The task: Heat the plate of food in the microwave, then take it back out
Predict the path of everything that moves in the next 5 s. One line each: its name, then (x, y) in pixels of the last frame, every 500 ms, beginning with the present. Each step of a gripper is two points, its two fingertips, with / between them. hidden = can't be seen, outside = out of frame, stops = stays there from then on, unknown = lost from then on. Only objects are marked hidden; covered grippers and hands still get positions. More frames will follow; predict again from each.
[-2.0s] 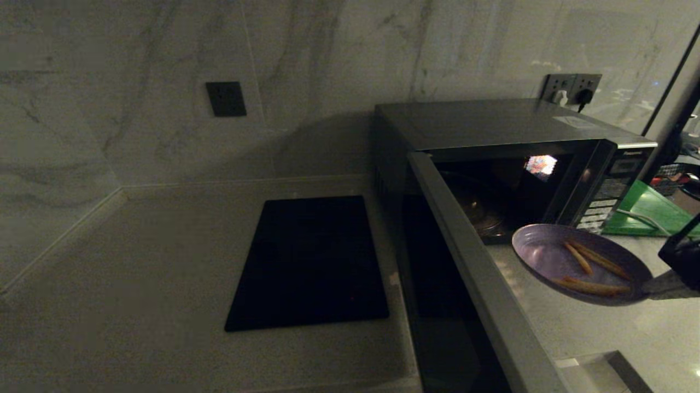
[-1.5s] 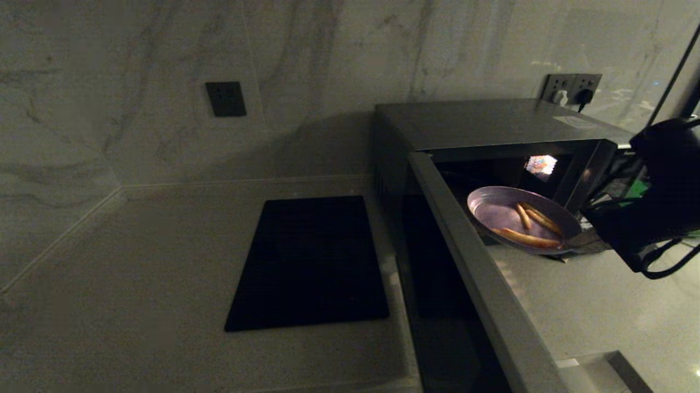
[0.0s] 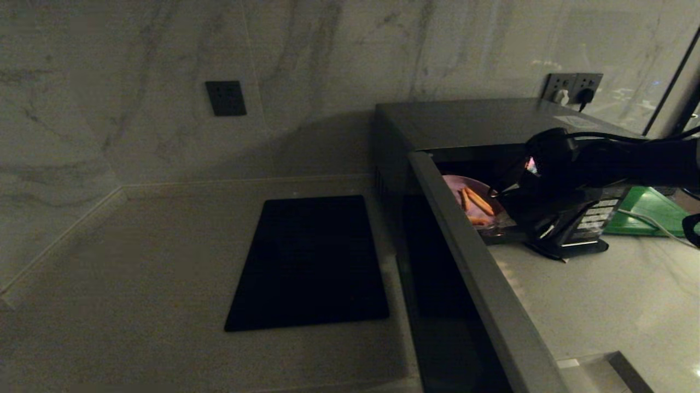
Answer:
robot gripper: (493, 218)/(495, 225) (490, 222)/(492, 229) (489, 224)/(491, 230) (492, 203)/(501, 237) (495, 200)/(516, 235) (537, 205)/(574, 244) (623, 191)/(646, 228) (636, 188)/(656, 200) (564, 217)/(574, 223) (463, 211)/(468, 225) (455, 202)/(447, 255)

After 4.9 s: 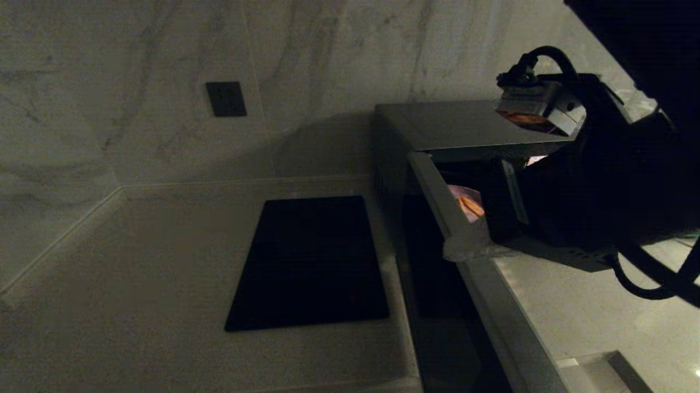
black glass microwave door: (464, 300) (487, 298) (511, 296) (525, 289) (536, 278) (541, 265) (540, 253) (533, 235) (524, 222) (518, 214) (516, 211)
robot gripper: (454, 202)/(444, 253) (462, 200)/(463, 264) (470, 198)/(482, 275) (493, 200)/(509, 268) (515, 197)/(531, 255) (534, 190)/(549, 242) (543, 188)/(564, 231) (534, 200)/(565, 214) (557, 180)/(581, 198) (568, 168)/(587, 187) (565, 162)/(583, 180)

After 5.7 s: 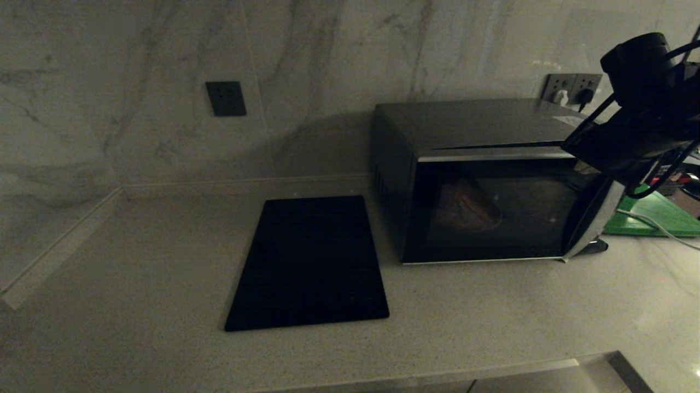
robot gripper: (561, 153)/(576, 170) (557, 154)/(573, 171) (554, 154)/(570, 171) (550, 155)/(567, 171) (547, 156)/(564, 171) (546, 156)/(562, 170) outside outside outside outside (665, 236)/(668, 241)

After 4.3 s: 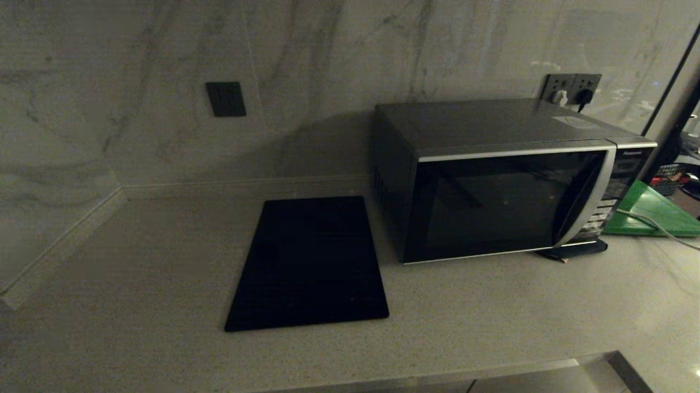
robot gripper: outside (677, 238)/(680, 242) (642, 232)/(645, 238) (606, 235)/(608, 240) (591, 237)/(593, 242) (587, 235)/(588, 240) (590, 229)/(591, 234) (589, 228)/(590, 233) (585, 231)/(586, 235) outside outside

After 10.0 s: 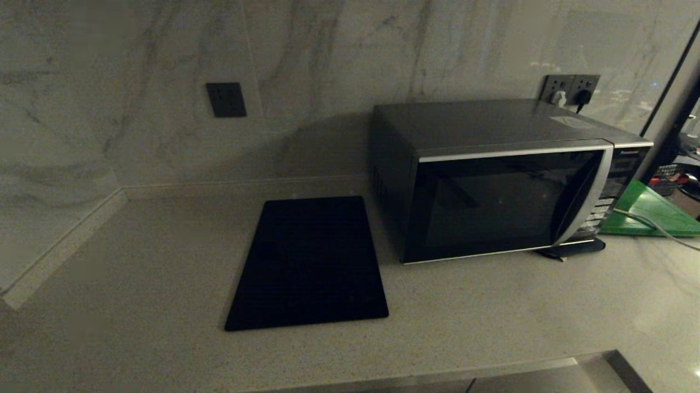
robot gripper: outside outside outside outside outside outside outside outside outside (647, 207)/(667, 213) (611, 205)/(633, 210)

